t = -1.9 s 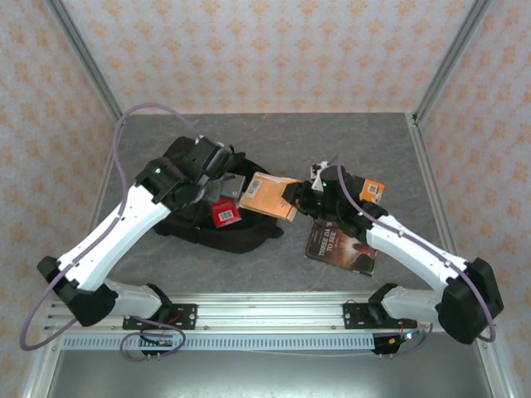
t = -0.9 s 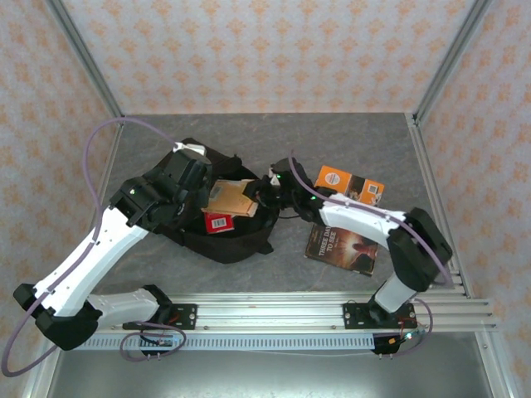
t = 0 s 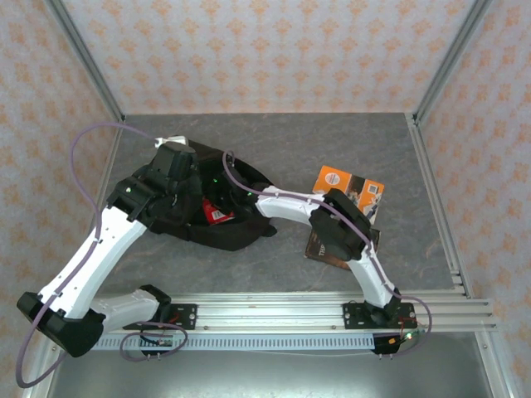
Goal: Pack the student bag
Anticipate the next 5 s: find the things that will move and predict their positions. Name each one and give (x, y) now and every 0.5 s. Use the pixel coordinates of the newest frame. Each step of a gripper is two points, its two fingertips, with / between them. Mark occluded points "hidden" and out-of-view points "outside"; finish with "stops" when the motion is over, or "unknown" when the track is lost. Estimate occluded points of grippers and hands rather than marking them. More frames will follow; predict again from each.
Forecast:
dark book titled Three Days to See: (343, 245) (343, 245) (343, 245) (343, 245) (337, 246) (334, 246) (315, 231) (312, 231) (301, 233) stops
left gripper: (197, 187)/(194, 190) (195, 191)/(192, 193) (236, 199)/(229, 207) (287, 217)/(275, 226) (308, 250)/(298, 243) (320, 266)/(311, 250) (297, 231)/(294, 218) (293, 231)/(290, 218) (285, 231)/(280, 220) stops
right gripper: (202, 184)/(204, 192) (212, 182)/(219, 197) (320, 189)/(329, 205) (357, 200)/(366, 219) (351, 201)/(362, 220) (347, 201)/(359, 221) (327, 213)/(343, 237) (318, 222)/(339, 242) (311, 231)/(327, 241) (310, 224)/(324, 237) (311, 224)/(321, 235)

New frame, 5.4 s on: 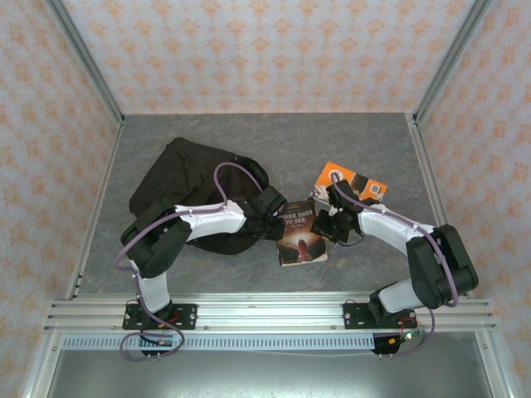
dark book titled Three Days to See: (300, 233) (299, 230) (303, 224) (296, 203) (291, 194) (278, 180) (269, 161) (284, 169) (303, 183) (315, 194) (325, 204)
left gripper: (281, 235)/(278, 223) (280, 235)/(277, 224) (278, 226)/(270, 229) (282, 197)/(273, 208) (288, 184)/(282, 191) (275, 170)/(273, 174) (266, 156)/(264, 160) (267, 157)/(259, 163) (269, 161)/(255, 170) (270, 178)/(256, 184) (271, 198)/(259, 199)
right gripper: (311, 224)/(319, 233) (305, 222)/(312, 229) (308, 218)/(313, 222) (307, 202)/(310, 207) (303, 196)/(306, 200) (309, 180)/(324, 199) (289, 166)/(301, 192) (296, 175)/(304, 193) (311, 189)/(315, 195) (321, 199)/(323, 204) (329, 209)/(331, 213)

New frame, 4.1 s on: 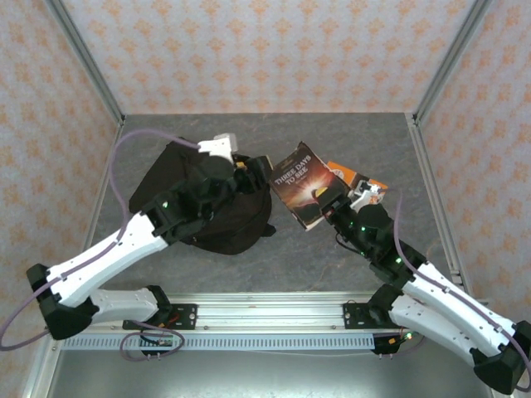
black backpack: (202, 196) (202, 196) (202, 196) (203, 198) (202, 204) (200, 209) (202, 211) (204, 207) (204, 202) stops
dark book titled Three Days to See: (307, 186) (317, 196) (327, 205) (319, 215) (282, 216) (254, 219) (229, 213) hidden (209, 196) hidden hidden
left gripper: (270, 162)/(254, 172) (271, 182)/(257, 187) (272, 202)/(260, 202) (252, 210)/(245, 209) (220, 209)/(217, 212) (207, 211)/(204, 213) (206, 208)/(202, 211) (213, 203)/(210, 206) (213, 197)/(209, 199) (231, 195)/(224, 200) (249, 203)/(237, 208)
right gripper: (314, 192)/(317, 196) (322, 201)/(325, 206) (330, 211)/(333, 215) (326, 217)/(329, 222) (294, 214)/(296, 219) (265, 216)/(267, 220) (240, 208)/(242, 213) (215, 195)/(217, 200) (228, 186)/(232, 200) (293, 171)/(303, 188) (334, 158)/(350, 178)

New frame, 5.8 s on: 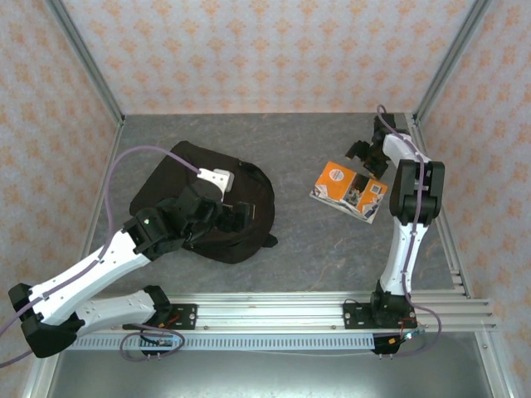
orange book with photo cover: (349, 192) (329, 205) (319, 211) (319, 211) (319, 211) (319, 211) (320, 211) (322, 210) (327, 209) stops
left gripper: (254, 212)/(240, 219) (256, 212)/(240, 218) (284, 212)/(269, 218) (307, 209)/(292, 219) (313, 206)/(298, 216) (314, 206)/(298, 213) (314, 206)/(299, 211) (312, 202)/(300, 211) (315, 199)/(305, 210) stops
right gripper: (347, 155)/(366, 175) (333, 178)/(353, 200) (330, 193)/(350, 216) (333, 191)/(353, 214) (336, 191)/(355, 213) (336, 193)/(355, 215) (336, 196)/(354, 217) stops

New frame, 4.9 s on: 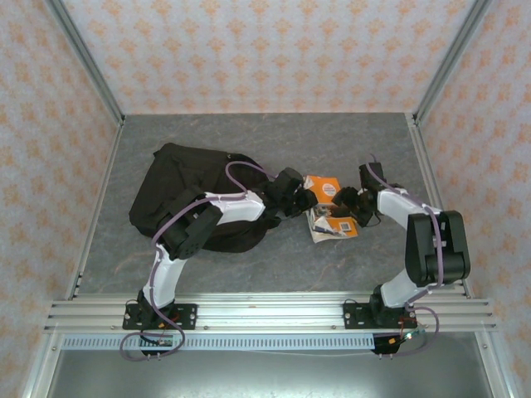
orange book with photo cover: (329, 208) (329, 211) (330, 208) (333, 207) (339, 206) (316, 211) (305, 221) (311, 219) (303, 191) (281, 190) (278, 202)
left gripper: (317, 200)/(309, 211) (315, 201)/(308, 212) (317, 198)/(309, 211) (319, 196)/(312, 209) (311, 192)/(291, 209) (316, 204)/(298, 217) (314, 199)/(298, 214) (306, 186)/(290, 202) (288, 178)/(269, 185) (250, 174)/(232, 173) (257, 178)/(253, 182)
right gripper: (332, 200)/(351, 218) (353, 199)/(366, 219) (350, 223)/(353, 253) (349, 221)/(348, 244) (359, 210)/(363, 216) (343, 205)/(345, 209) (334, 211)/(336, 215) (338, 210)/(341, 214) (338, 188)/(340, 192) (325, 181)/(327, 185) (320, 187)/(322, 192)

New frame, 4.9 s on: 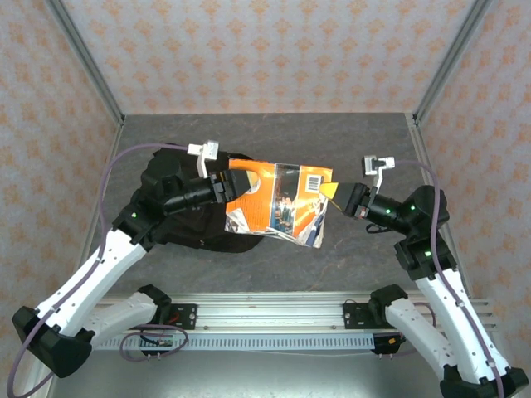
black backpack: (200, 197) (200, 197) (200, 197) (200, 197) (200, 197) (200, 197) (201, 197) (202, 197) (204, 203) (203, 207) (202, 210)
orange book with photo cover: (278, 202) (277, 199) (279, 199) (289, 199) (324, 204) (351, 208) (344, 209) (338, 209) (298, 196) (258, 207) (237, 207)
red box with barcode: hidden hidden hidden hidden hidden hidden hidden (225, 211) (220, 219) (216, 225) (215, 228)
left gripper: (258, 178)/(253, 183) (253, 175)/(250, 178) (255, 175)/(252, 179) (253, 173)/(249, 180) (261, 194)/(253, 192) (267, 212)/(256, 202) (251, 204)/(244, 199) (236, 195)/(232, 196) (208, 198)/(205, 200) (192, 203)/(189, 205) (187, 205)/(184, 207)
right gripper: (319, 187)/(321, 192) (320, 187)/(325, 194) (310, 196)/(314, 201) (306, 204)/(309, 208) (330, 212)/(332, 217) (347, 220)/(350, 224) (343, 219)/(345, 223) (338, 218)/(340, 222) (307, 201)/(309, 205) (270, 206)/(273, 211) (243, 204)/(246, 208)

